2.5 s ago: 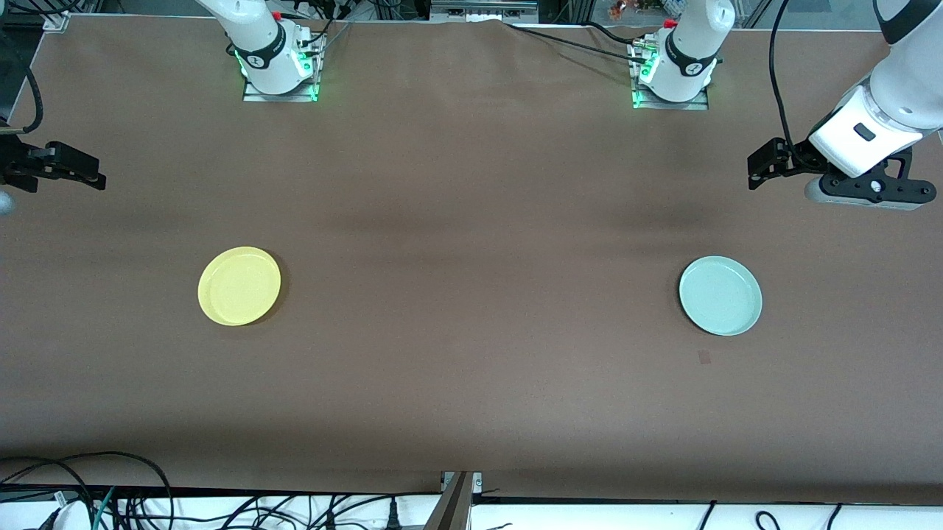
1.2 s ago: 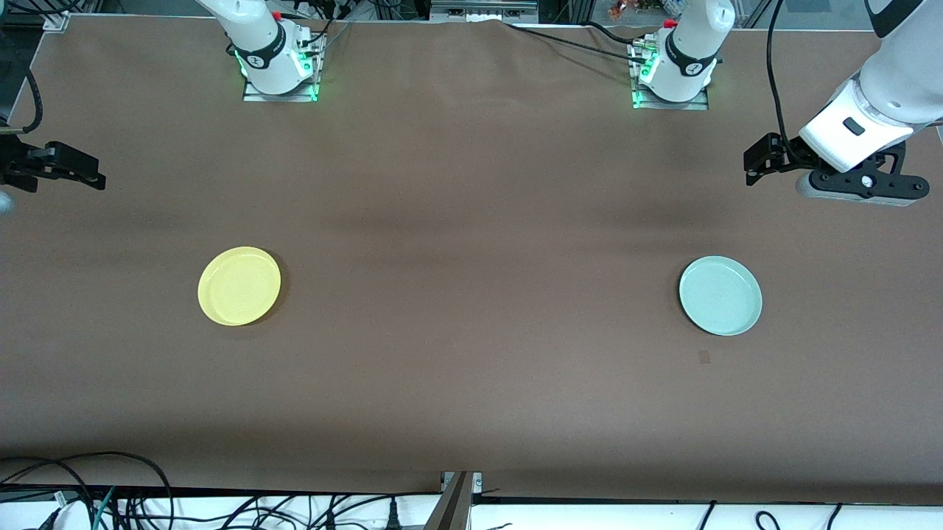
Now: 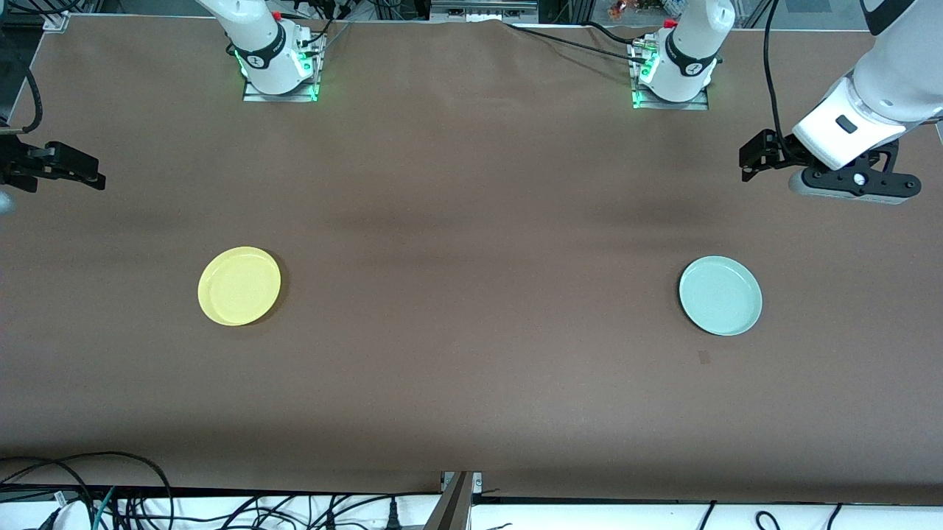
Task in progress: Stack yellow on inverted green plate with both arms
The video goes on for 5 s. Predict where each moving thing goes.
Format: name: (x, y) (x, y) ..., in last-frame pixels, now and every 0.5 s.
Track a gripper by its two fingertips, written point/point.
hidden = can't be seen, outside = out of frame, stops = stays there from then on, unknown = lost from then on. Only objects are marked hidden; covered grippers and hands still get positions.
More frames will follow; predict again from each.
robot's left gripper: (746, 176)/(806, 183) (743, 175)/(803, 182) (743, 175)/(803, 182) (747, 176)/(807, 183) (747, 176)/(807, 183) (748, 181)/(808, 187) (751, 230)/(806, 234) (744, 250)/(795, 252) (749, 271)/(794, 269) (737, 279)/(778, 278) (732, 286)/(770, 284)
robot's right gripper: (37, 186)/(99, 184) (37, 186)/(99, 184) (37, 186)/(99, 184) (37, 186)/(99, 184) (37, 186)/(99, 184) (37, 186)/(99, 184) (37, 186)/(100, 184) (37, 186)/(99, 184) (41, 189)/(100, 187) (68, 206)/(124, 204) (104, 255)/(155, 253)

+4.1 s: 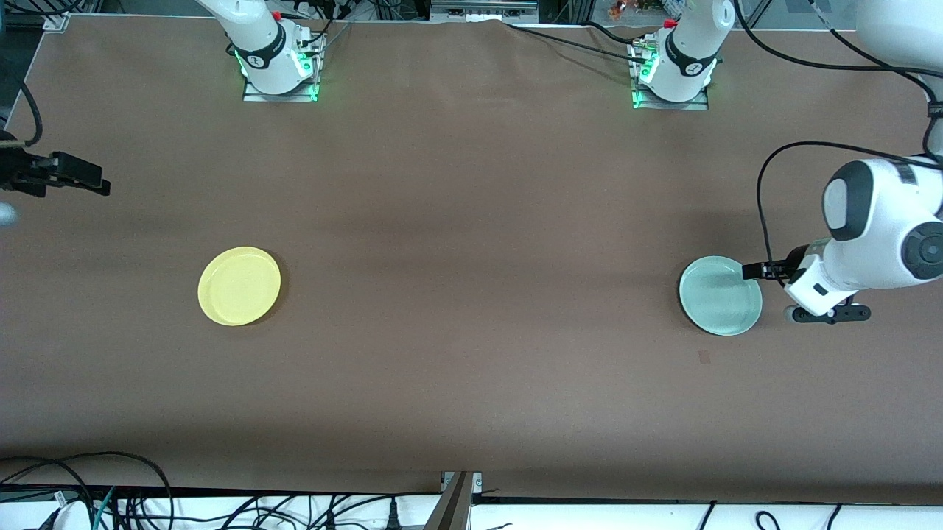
pale green plate: (721, 296) (721, 296) (721, 296) (721, 296) (720, 291) (713, 283) (702, 277) (660, 271) (600, 269) (558, 278) (529, 294)
robot's left gripper: (746, 274)/(790, 272) (735, 282)/(775, 280) (733, 286)/(771, 285) (742, 286)/(767, 286) (753, 287)/(756, 287) (760, 287)/(762, 288) (760, 284)/(762, 284) (703, 272)/(705, 272) (633, 255)/(634, 255) (580, 257)/(581, 257) (544, 279)/(545, 278)
robot's right gripper: (45, 191)/(104, 189) (74, 212)/(128, 211) (111, 262)/(160, 261) (153, 296)/(196, 295) (168, 295)/(206, 297) (186, 293)/(219, 292) (187, 293)/(218, 291) (201, 292)/(213, 291) (207, 293)/(208, 292) (202, 296)/(203, 296) (185, 301)/(186, 301)

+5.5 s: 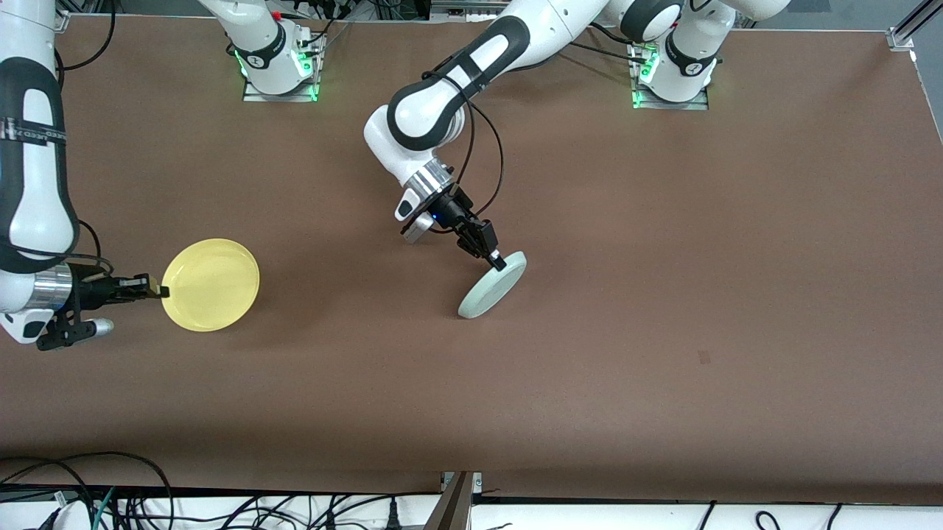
yellow plate: (211, 284) (192, 266) (175, 249) (207, 257) (222, 269) (271, 278) (317, 277) (368, 279) (414, 276) (428, 269) (442, 263)
pale green plate: (492, 286) (481, 276) (470, 266) (458, 260) (454, 266) stops
robot's left gripper: (504, 269)/(504, 269) (489, 259)/(490, 259) (470, 243)/(473, 241) (445, 227)/(458, 218) (410, 222)/(436, 220) (410, 242)/(446, 240) (427, 261)/(470, 258) (465, 263)/(513, 257) (555, 257)/(611, 255) (623, 223)/(684, 229) (730, 171)/(798, 182)
robot's right gripper: (166, 293)/(167, 293) (143, 274)/(144, 274) (127, 261)/(128, 261) (162, 271)/(163, 270) (180, 282)/(181, 281) (230, 290)/(231, 290) (279, 287)/(280, 287) (329, 287)/(330, 287) (377, 277)/(378, 277) (401, 260)/(402, 260) (405, 259)/(406, 259)

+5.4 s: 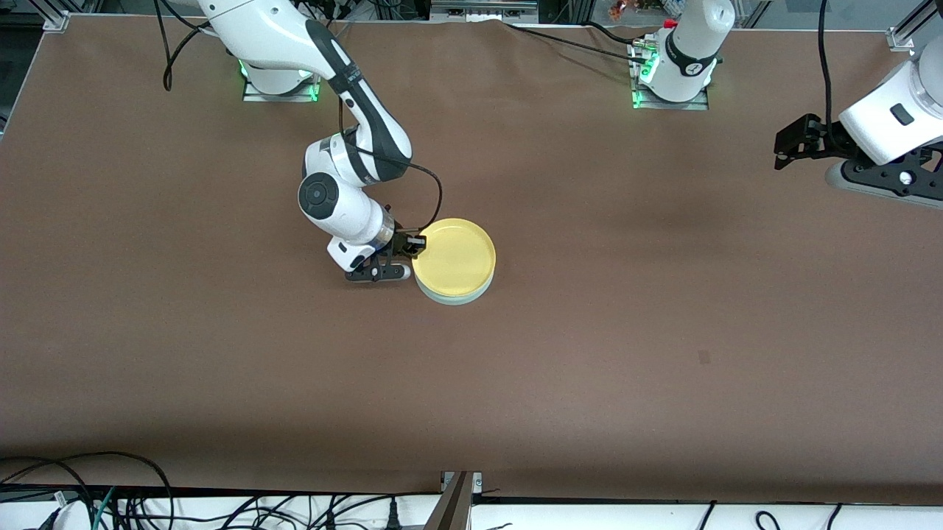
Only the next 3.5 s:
robot's left gripper: (779, 163)/(843, 177) (775, 167)/(834, 179) (777, 178)/(836, 189) (778, 186)/(838, 196) (809, 194)/(870, 200) (806, 198)/(867, 205) stops
robot's right gripper: (413, 256)/(414, 256) (414, 258)/(415, 258) (397, 266)/(415, 266) (292, 270)/(337, 270) (185, 253)/(236, 250) (108, 211)/(165, 208) (57, 174)/(121, 170) (55, 160)/(117, 156)

